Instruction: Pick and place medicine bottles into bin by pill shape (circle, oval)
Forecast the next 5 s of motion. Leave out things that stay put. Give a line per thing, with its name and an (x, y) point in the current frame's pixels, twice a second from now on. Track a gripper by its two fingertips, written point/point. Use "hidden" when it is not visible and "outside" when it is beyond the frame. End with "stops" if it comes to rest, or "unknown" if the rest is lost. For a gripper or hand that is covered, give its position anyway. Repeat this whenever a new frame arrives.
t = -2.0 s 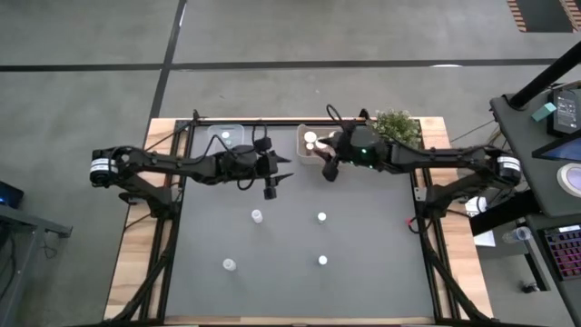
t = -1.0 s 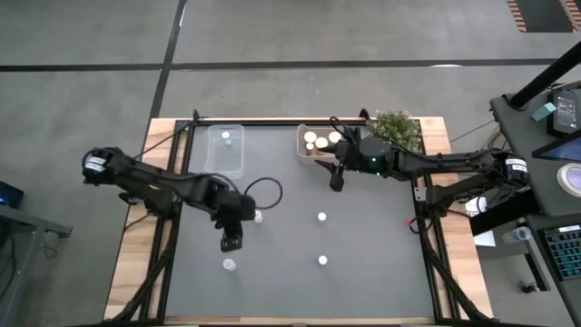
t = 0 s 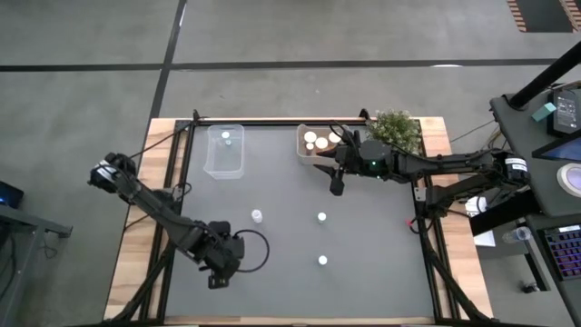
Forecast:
large white medicine bottle: hidden hidden hidden hidden (272, 230) (263, 224) (251, 217) (248, 204) (244, 153) (238, 123) (233, 124)
robot's left gripper: (230, 254)/(230, 270) (229, 256)/(229, 272) (229, 259)/(229, 269) (239, 241)/(239, 249) (264, 215)/(263, 225) (273, 230)/(270, 242) (244, 204)/(244, 219) (241, 206)/(241, 221) (254, 140)/(261, 149) (240, 113)/(247, 119) (223, 126)/(227, 131)
robot's right gripper: (314, 164)/(316, 155) (314, 164)/(316, 155) (314, 165)/(317, 156) (314, 165)/(317, 156) (311, 173)/(311, 162) stops

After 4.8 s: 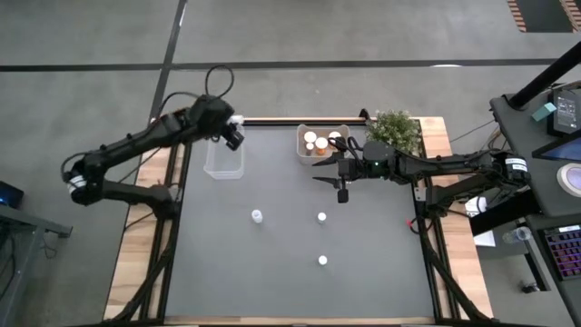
large white medicine bottle: (233, 124) hidden hidden hidden hidden hidden hidden hidden (235, 148) stops
robot's left gripper: (231, 117)/(237, 122) (222, 142)/(226, 148) (229, 144)/(233, 149) (230, 143)/(235, 148) (229, 142)/(234, 148) (238, 135)/(243, 142) (263, 149)/(266, 159) (267, 165)/(269, 175) (249, 214)/(246, 224) (235, 221)/(232, 231) (231, 219)/(229, 229)
robot's right gripper: (312, 176)/(312, 166) (312, 176)/(312, 166) (313, 177)/(312, 166) (313, 177)/(312, 167) (313, 177)/(312, 167) (313, 179)/(313, 169) (317, 198)/(317, 189) (328, 223)/(327, 214) (321, 226)/(321, 215) (290, 217)/(291, 207) (267, 217)/(266, 207)

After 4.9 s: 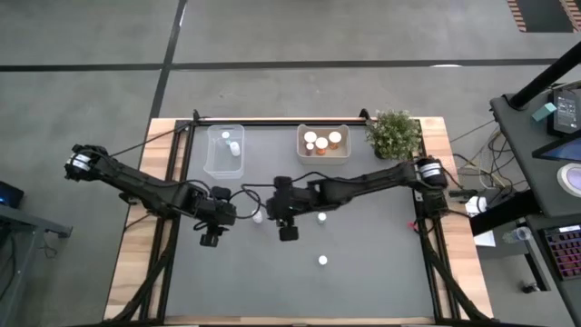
white medicine bottle: (257, 216) hidden hidden hidden hidden hidden hidden hidden hidden hidden (318, 143)
robot's left gripper: (231, 219)/(229, 229) (231, 212)/(229, 223) (231, 201)/(229, 212) (230, 197)/(228, 208) (233, 195)/(232, 206) (237, 193)/(236, 204) (238, 190)/(237, 201) (239, 184)/(239, 196) stops
robot's right gripper: (269, 217)/(269, 207) (257, 221)/(255, 205) (254, 222)/(253, 208) (255, 221)/(254, 213) (257, 219)/(257, 211) (275, 189)/(275, 181) (298, 159)/(301, 152) (321, 146)/(325, 140) (328, 146)/(332, 141) (327, 140)/(332, 135) (314, 145)/(314, 139)

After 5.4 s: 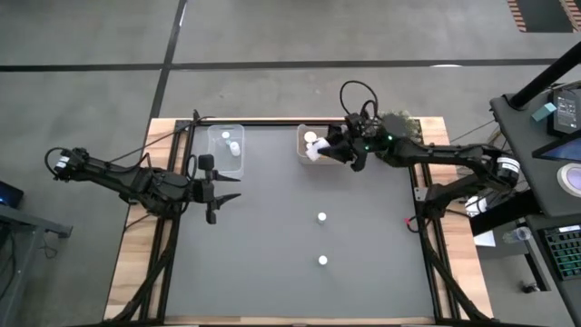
white medicine bottle: (318, 149) (328, 181) (347, 198) (325, 165) (314, 147) hidden hidden hidden hidden hidden (330, 151)
robot's left gripper: (240, 181)/(241, 193) (240, 181)/(241, 193) (240, 181)/(241, 193) (240, 181)/(241, 193) (240, 181)/(241, 193) (240, 181)/(241, 193) (240, 180)/(241, 192) (240, 180)/(241, 192) (240, 180)/(241, 192) (241, 180)/(242, 192) (263, 182)/(265, 194)
robot's right gripper: (318, 148)/(314, 144) (330, 182)/(321, 174) (352, 203)/(341, 193) (316, 179)/(309, 169) (325, 146)/(331, 141) (325, 146)/(331, 141) (326, 149)/(332, 145) (325, 149)/(332, 144) (324, 148)/(333, 141) (318, 159)/(326, 150) (326, 192)/(327, 178)

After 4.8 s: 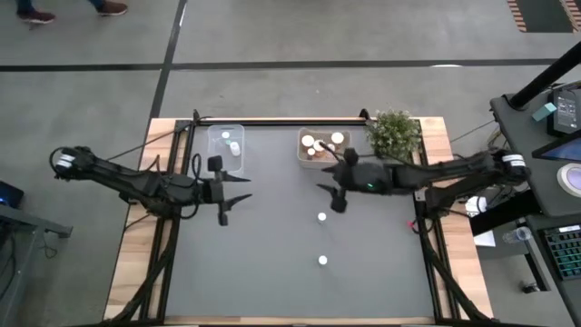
robot's left gripper: (250, 181)/(251, 193) (276, 181)/(279, 193) (304, 182)/(308, 193) (315, 208)/(317, 219) (315, 209)/(316, 220) (324, 210)/(325, 223) (324, 206)/(326, 220) (322, 208)/(323, 222) (323, 210)/(324, 223) (323, 213)/(324, 219) (317, 210)/(318, 216)
robot's right gripper: (317, 182)/(321, 169) (340, 193)/(340, 177) (352, 197)/(352, 182) (355, 212)/(352, 197) (353, 206)/(352, 191) stops

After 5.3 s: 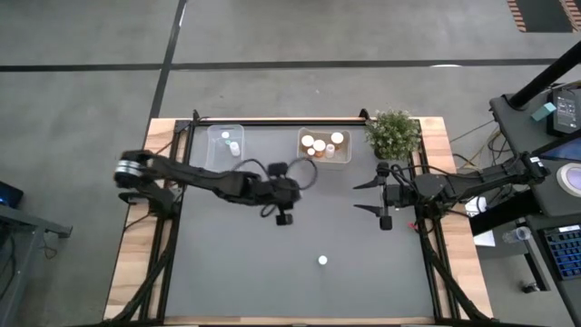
small white-capped bottle: hidden (251, 156) (227, 141) hidden hidden hidden hidden hidden hidden hidden hidden
robot's left gripper: (300, 191)/(301, 197) (254, 153)/(257, 157) (226, 138)/(231, 141) (222, 139)/(227, 142) (218, 142)/(224, 145) (219, 144)/(224, 146) (221, 146)/(226, 148) (221, 146)/(226, 148) (221, 147)/(226, 148) (219, 146)/(227, 149) (224, 139)/(232, 143)

